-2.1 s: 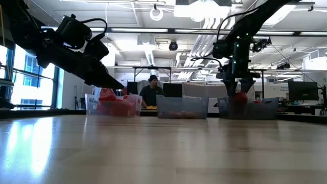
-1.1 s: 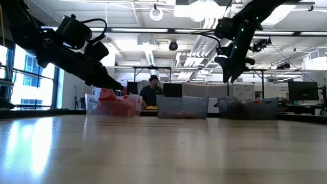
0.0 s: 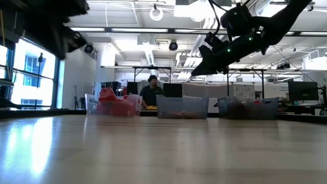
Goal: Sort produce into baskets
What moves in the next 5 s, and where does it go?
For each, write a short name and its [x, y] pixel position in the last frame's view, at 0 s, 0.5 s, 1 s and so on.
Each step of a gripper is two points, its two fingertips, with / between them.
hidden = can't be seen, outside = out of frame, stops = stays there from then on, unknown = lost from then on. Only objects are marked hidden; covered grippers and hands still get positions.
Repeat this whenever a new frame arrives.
red tomato with green stem: hidden hidden hidden hidden hidden [14, 93] [81, 78] [135, 59] [149, 45] [157, 41] [161, 45]
robot's left gripper: [64, 59]/[62, 58] outside outside outside outside outside [89, 75]/[84, 72] [145, 45]/[144, 40] [149, 40]/[148, 35] [152, 35]/[151, 30] [156, 35]/[154, 29]
robot's right gripper: [192, 75]/[192, 75] [191, 73]/[191, 73] [192, 75]/[192, 75] [192, 75]/[192, 75] [192, 75]/[192, 75] [190, 75]/[191, 75] [183, 65]/[183, 65] [173, 34]/[174, 42] [156, 23]/[157, 35] [154, 28]/[155, 39] [157, 37]/[159, 45]

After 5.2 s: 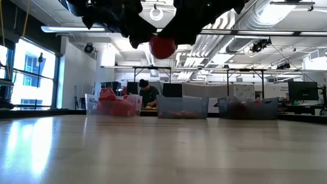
red tomato with green stem: [162, 46] [204, 62] [237, 83] [258, 93] [264, 101] [264, 102] [264, 103] [262, 105] [260, 107] stops
robot's left gripper: [158, 39]/[155, 32] [165, 49]/[164, 43] [176, 60]/[176, 55] [176, 59]/[177, 54] [176, 60]/[177, 56] [172, 56]/[172, 56] [171, 59]/[172, 56] [165, 60]/[165, 60] [149, 55]/[149, 55] [126, 57]/[126, 57] [115, 53]/[115, 53]
robot's right gripper: [160, 38]/[162, 45] [196, 57]/[202, 59] [229, 81]/[238, 78] [250, 93]/[259, 88] [254, 101]/[263, 94] [253, 102]/[262, 95] [251, 99]/[259, 90] [227, 93]/[228, 93] [207, 84]/[207, 84] [205, 69]/[205, 69] [204, 61]/[204, 61]

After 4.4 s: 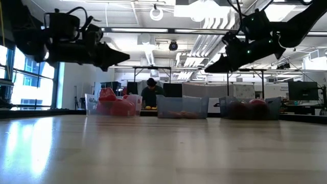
robot's left gripper: [131, 57]/[131, 57] [117, 54]/[117, 54] [109, 54]/[109, 54] [106, 56]/[106, 56] [102, 53]/[102, 53] [96, 52]/[96, 52] [93, 54]/[93, 54] [91, 67]/[91, 67] stops
robot's right gripper: [205, 73]/[205, 73] [205, 63]/[205, 63] [213, 57]/[213, 57] [232, 59]/[232, 59] [239, 56]/[239, 56] [248, 52]/[248, 52] [249, 61]/[249, 61] stops

